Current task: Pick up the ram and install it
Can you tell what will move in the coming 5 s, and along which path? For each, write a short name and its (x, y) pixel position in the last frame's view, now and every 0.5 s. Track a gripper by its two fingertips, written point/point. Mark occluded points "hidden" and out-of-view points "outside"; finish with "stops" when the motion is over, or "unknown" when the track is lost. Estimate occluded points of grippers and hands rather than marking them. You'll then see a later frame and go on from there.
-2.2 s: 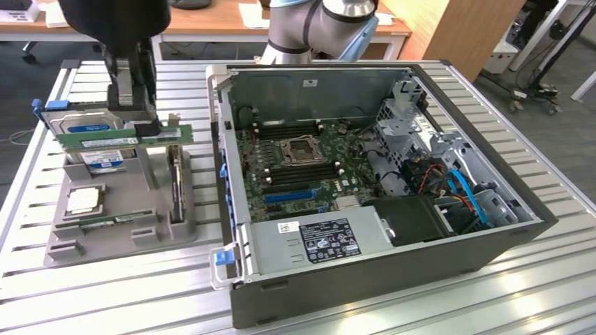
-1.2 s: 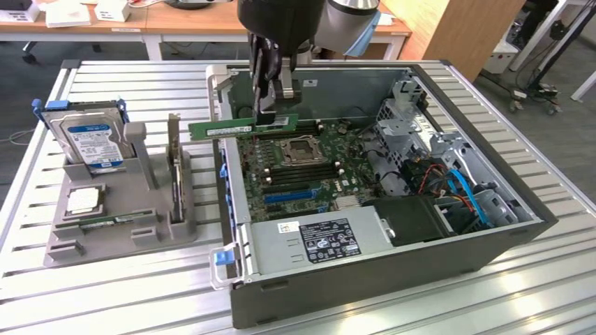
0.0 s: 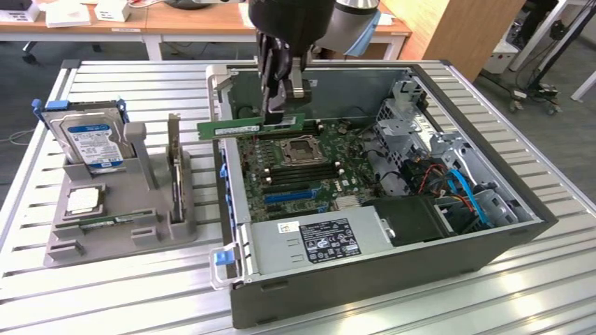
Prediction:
green RAM stick: (251, 127) (258, 126) (264, 126) (270, 126) (276, 126) (284, 125) (294, 124) (304, 123) (315, 122) (319, 122) (323, 121)
gripper: (270, 120)/(270, 121) (275, 119)/(276, 120) (280, 119)/(280, 120) (285, 119)/(285, 120) (294, 118)/(294, 119) (302, 117)/(303, 118) (311, 117)/(311, 118) (322, 116)/(322, 117) (332, 115)/(332, 116) (340, 114)/(340, 115) (343, 114)/(344, 115)

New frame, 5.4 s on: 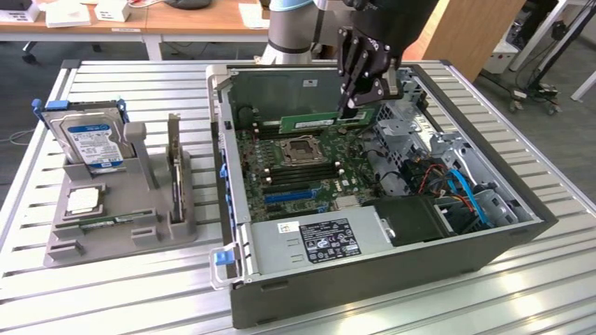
green RAM stick: (327, 121) (328, 121) (328, 121) (329, 121) (330, 121) (331, 121) (332, 120) (333, 119) (332, 117) (329, 112) (326, 108)

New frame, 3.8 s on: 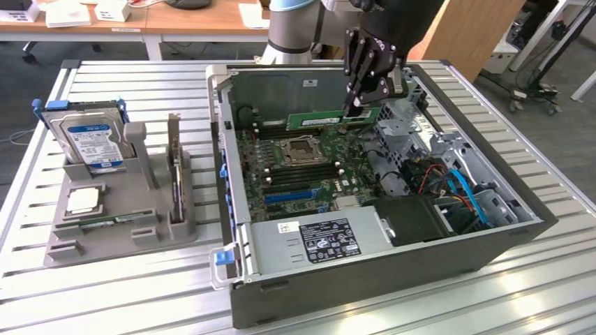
green RAM stick: (333, 118) (330, 114) (327, 110) (324, 106) (321, 103) (319, 100) (317, 97) (316, 95) (315, 95) (314, 97) (313, 100)
gripper: (349, 112)/(350, 113) (347, 111)/(348, 112) (344, 105)/(344, 106) (339, 99)/(339, 100) (337, 96)/(338, 97) (336, 94)/(336, 95) (334, 92)/(335, 92) (333, 89)/(333, 90) (332, 88)/(333, 89) (332, 90)/(332, 90) (330, 96)/(331, 96)

